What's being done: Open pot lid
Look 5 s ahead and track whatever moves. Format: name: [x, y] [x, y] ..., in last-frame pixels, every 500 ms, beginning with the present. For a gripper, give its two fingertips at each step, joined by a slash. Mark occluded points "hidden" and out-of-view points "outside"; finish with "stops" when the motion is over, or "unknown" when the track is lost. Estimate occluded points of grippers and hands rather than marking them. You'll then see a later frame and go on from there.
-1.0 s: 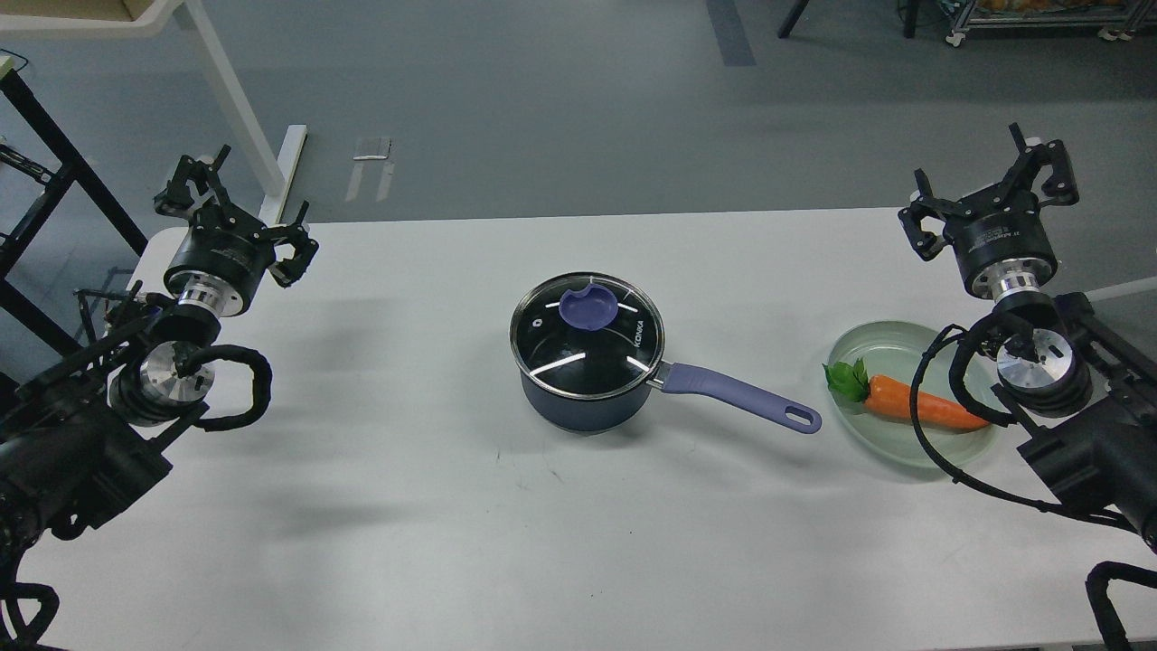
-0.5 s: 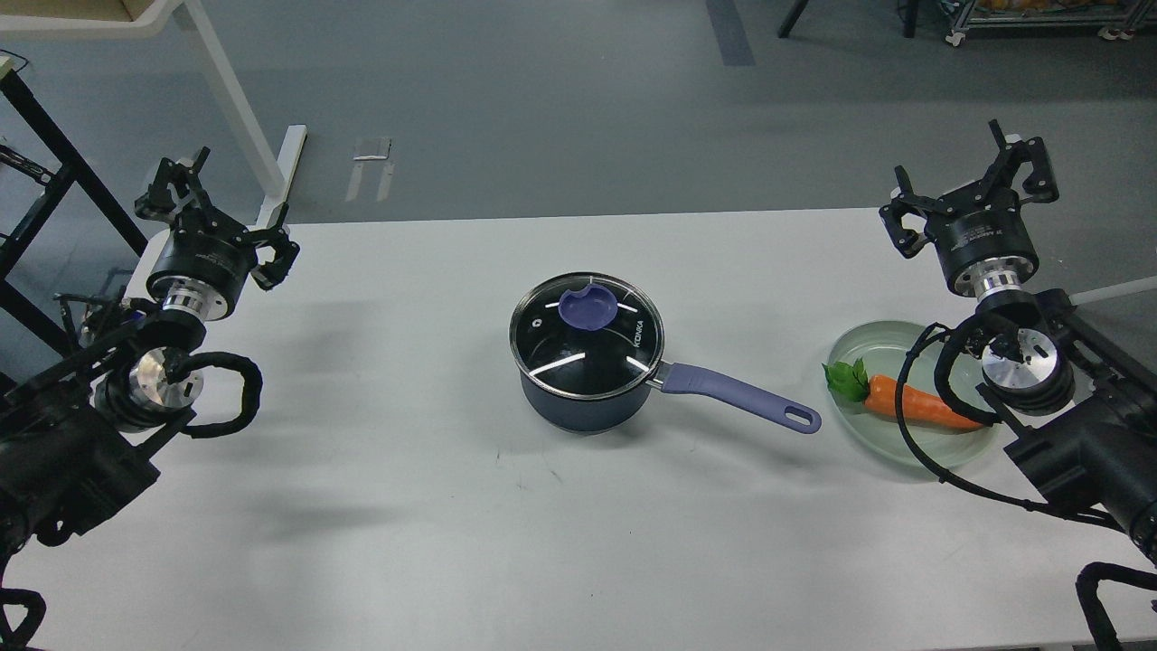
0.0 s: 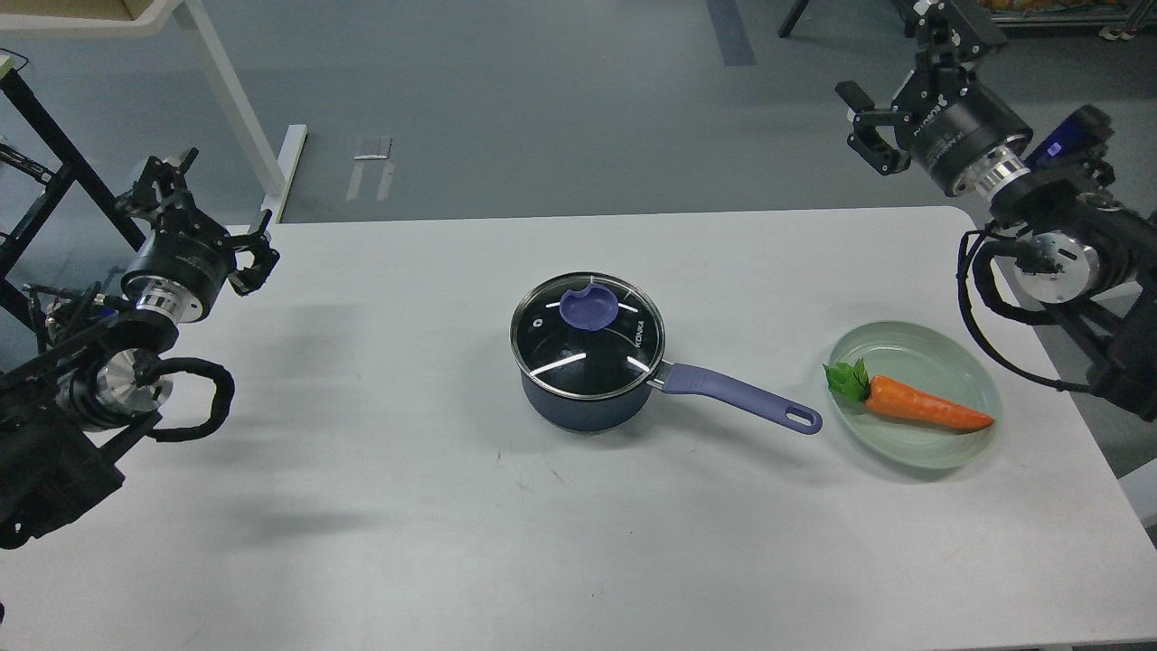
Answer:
robot's left gripper: [195, 155]/[263, 210] [163, 147]/[225, 208] [186, 112]/[236, 180] [188, 107]/[237, 176] [196, 101]/[246, 170] [273, 59]/[306, 134] [363, 49]/[371, 119] [564, 194]/[519, 191] [599, 297]/[555, 248] [612, 331]/[570, 281] [604, 333]/[570, 292]
robot's right gripper: outside/[857, 82] [647, 174]/[694, 171] [683, 393]/[718, 341] [713, 423]/[738, 381] [721, 409]/[735, 386] [718, 400]/[732, 379] [725, 397]/[736, 380] [720, 384]/[731, 369] [712, 393]/[722, 377] stops

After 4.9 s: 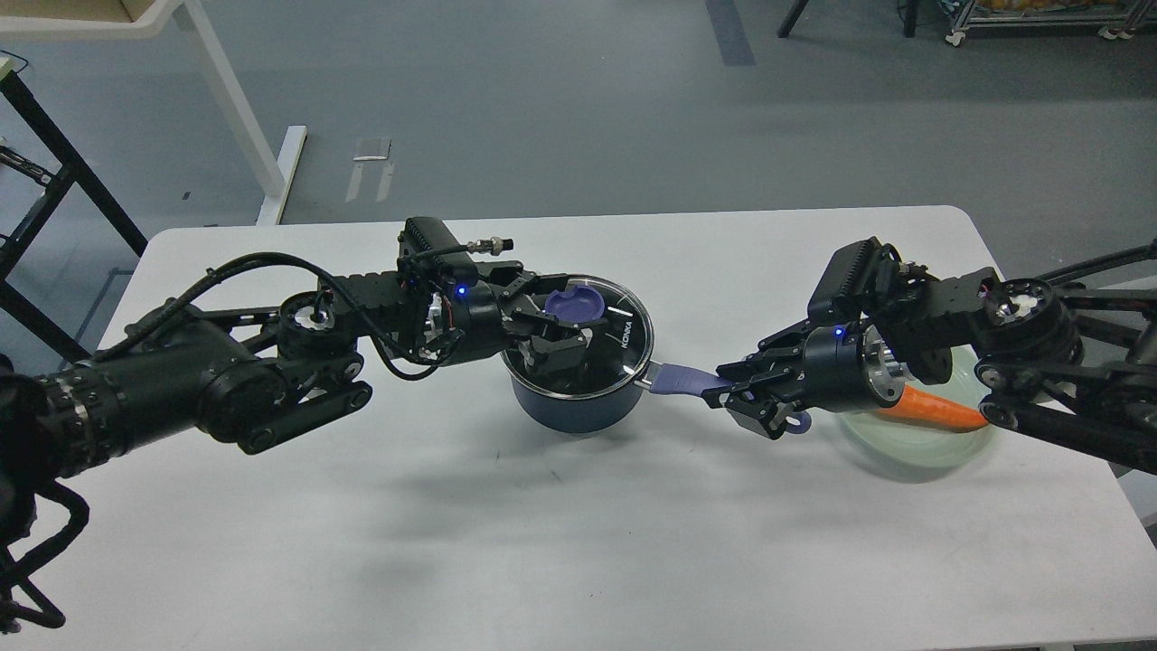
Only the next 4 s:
glass lid with purple knob: [578, 336] [580, 336] [473, 283] [332, 325] [303, 348] [304, 358] stops
robot's left gripper: [604, 330]/[570, 288] [601, 326]/[581, 302] [530, 262]/[510, 240] [331, 311]/[307, 296] [312, 338]/[280, 322] [317, 353]/[266, 328] [254, 172]/[208, 201] [234, 87]/[256, 157] [291, 112]/[341, 176]
robot's right gripper: [709, 396]/[719, 380] [710, 397]/[720, 380] [715, 397]/[725, 381] [713, 400]/[723, 383] [715, 398]/[725, 381] [713, 404]/[729, 378] [692, 363]/[733, 317] [781, 86]/[811, 127] [929, 15]/[880, 95]

